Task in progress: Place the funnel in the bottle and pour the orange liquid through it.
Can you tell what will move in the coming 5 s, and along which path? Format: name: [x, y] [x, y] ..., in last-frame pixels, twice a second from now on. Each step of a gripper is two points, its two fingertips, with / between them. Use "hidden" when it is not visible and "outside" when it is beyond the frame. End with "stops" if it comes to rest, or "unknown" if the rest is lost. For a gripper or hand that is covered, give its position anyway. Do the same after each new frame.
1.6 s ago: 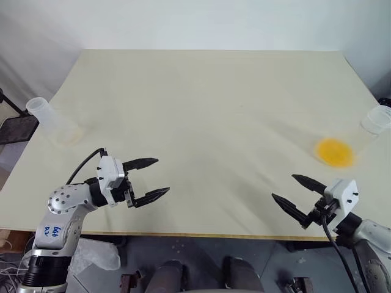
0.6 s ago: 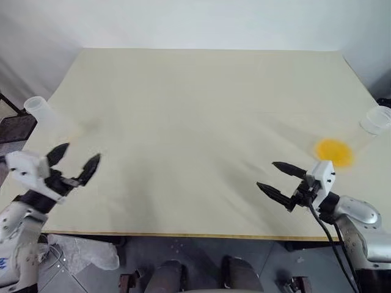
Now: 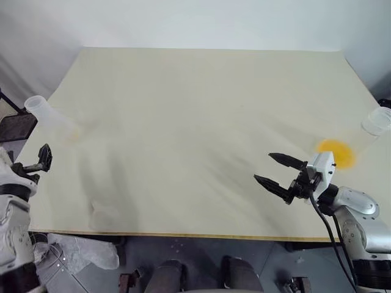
translucent conical flask: [57, 123] [57, 123] [57, 122] [57, 122] [72, 115] [141, 101] [212, 130] [241, 144] [236, 141] [232, 139] [229, 138]
clear funnel: [103, 216] [96, 217] [89, 218] [86, 218] [86, 218] [86, 218] hidden hidden hidden hidden hidden
large clear plastic bottle: [353, 138] [353, 138] [353, 138] [353, 138] [353, 138] [354, 138] [357, 140] [360, 141] [360, 141] [360, 141] [357, 139]
left gripper: [11, 151]/[47, 143] [18, 133]/[52, 128] [24, 115]/[56, 113] [29, 106]/[57, 106] [50, 98]/[71, 100] [136, 79]/[150, 92] [216, 109]/[220, 127] [249, 124]/[251, 144] [246, 121]/[248, 143] [243, 118]/[246, 142] [191, 111]/[201, 133]
right gripper: [268, 154]/[254, 175] [271, 154]/[256, 176] [274, 155]/[258, 177] [276, 154]/[259, 176] [278, 152]/[260, 174] [285, 155]/[268, 178] [296, 159]/[278, 186] [304, 162]/[283, 189] [307, 161]/[284, 187] [309, 159]/[285, 184] [301, 156]/[281, 182]

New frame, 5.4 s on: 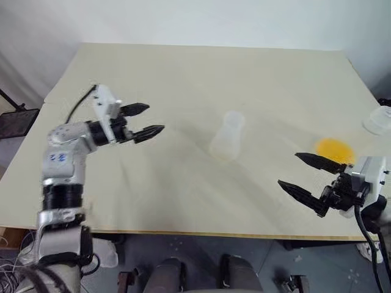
left gripper: [150, 106]/[165, 127] [135, 108]/[153, 128] [139, 116]/[156, 137] [118, 121]/[141, 143] [92, 139]/[118, 156] [53, 174]/[80, 179] [46, 222]/[70, 220] [52, 247]/[73, 239] [54, 236]/[75, 225] [62, 228]/[82, 216] [70, 225]/[89, 211]
right gripper: [294, 154]/[277, 181] [279, 151]/[266, 177] [277, 151]/[266, 178] [277, 154]/[266, 180] [271, 154]/[262, 181] [263, 157]/[257, 182] [257, 157]/[252, 182] [256, 158]/[250, 183] [255, 157]/[249, 183] [255, 165]/[253, 195] [256, 173]/[258, 206]

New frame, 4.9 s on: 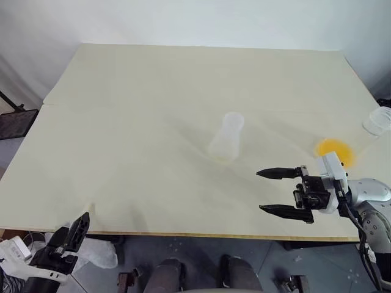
clear funnel: [84, 218] [79, 220] [75, 217] [92, 171] [150, 117] [200, 98] [216, 101] [224, 106] [230, 110] [233, 112] [233, 113]
left gripper: [67, 226]/[88, 212] [79, 218]/[92, 210] [78, 211]/[81, 209] [98, 164]/[101, 164] [156, 115]/[158, 118] [202, 100]/[203, 103] [216, 101]/[217, 105] [223, 106]/[223, 110] [228, 110]/[229, 115] [223, 110]/[221, 123] [202, 107]/[204, 128]
right gripper: [256, 173]/[258, 206] [255, 170]/[258, 203] [257, 167]/[258, 200] [260, 162]/[260, 194] [274, 149]/[264, 177] [282, 144]/[265, 169] [286, 146]/[267, 170] [290, 145]/[269, 168] [293, 146]/[270, 169] [303, 147]/[277, 169] [325, 148]/[294, 165]

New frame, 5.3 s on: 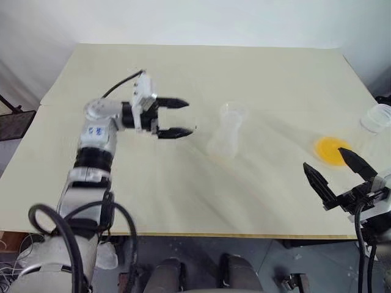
large clear plastic bottle: [354, 138] [354, 138] [354, 138] [354, 137] [355, 135] [353, 124] [324, 108] [288, 99] [284, 84] [278, 76] [275, 72]
left gripper: [189, 104]/[193, 131] [178, 135]/[180, 160] [182, 131]/[185, 158] [184, 130]/[187, 157] [185, 129]/[189, 155] [190, 128]/[193, 154] [195, 125]/[198, 151] [197, 122]/[200, 147] stops
right gripper: [338, 148]/[304, 162] [373, 151]/[332, 155] [385, 149]/[346, 147] [388, 135]/[351, 133] [388, 120]/[355, 119] [384, 104]/[351, 103] [347, 85]/[313, 92] [286, 75]/[265, 99] [261, 69]/[256, 102] [251, 72]/[249, 105] [246, 73]/[246, 107]

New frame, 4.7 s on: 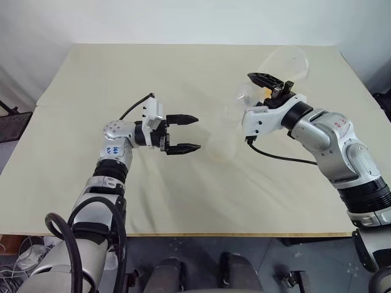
large clear plastic bottle: [276, 74] [274, 70] [274, 67] [275, 64] [276, 59] [274, 59] [273, 57] [271, 56] [269, 51] [272, 60] [306, 76]
left gripper: [199, 120]/[201, 146] [199, 122]/[201, 148] [199, 122]/[201, 148] [199, 121]/[202, 148] [199, 122]/[202, 148] [199, 121]/[202, 147] [197, 114]/[202, 139] [197, 110]/[202, 136] [198, 109]/[203, 135] [198, 109]/[203, 135] [192, 110]/[201, 133]
right gripper: [247, 74]/[247, 107] [244, 73]/[246, 107] [242, 74]/[245, 107] [241, 74]/[245, 107] [241, 71]/[246, 104] [239, 73]/[245, 106] [237, 73]/[243, 106] [236, 74]/[243, 106] [234, 71]/[241, 104] [239, 73]/[244, 106] [319, 62]/[296, 74]

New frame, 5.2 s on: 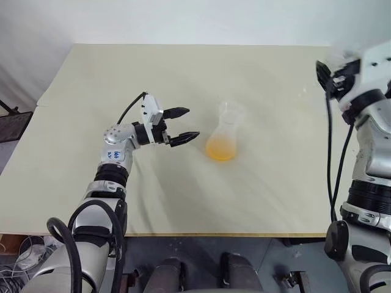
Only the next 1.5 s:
large clear plastic bottle: [320, 82] [327, 119] stops
left gripper: [190, 110]/[200, 132] [181, 115]/[191, 137] [183, 118]/[193, 140] [182, 118]/[192, 139]
right gripper: [351, 57]/[317, 60] [363, 95]/[329, 96] [371, 95]/[326, 98] [370, 65]/[336, 71]

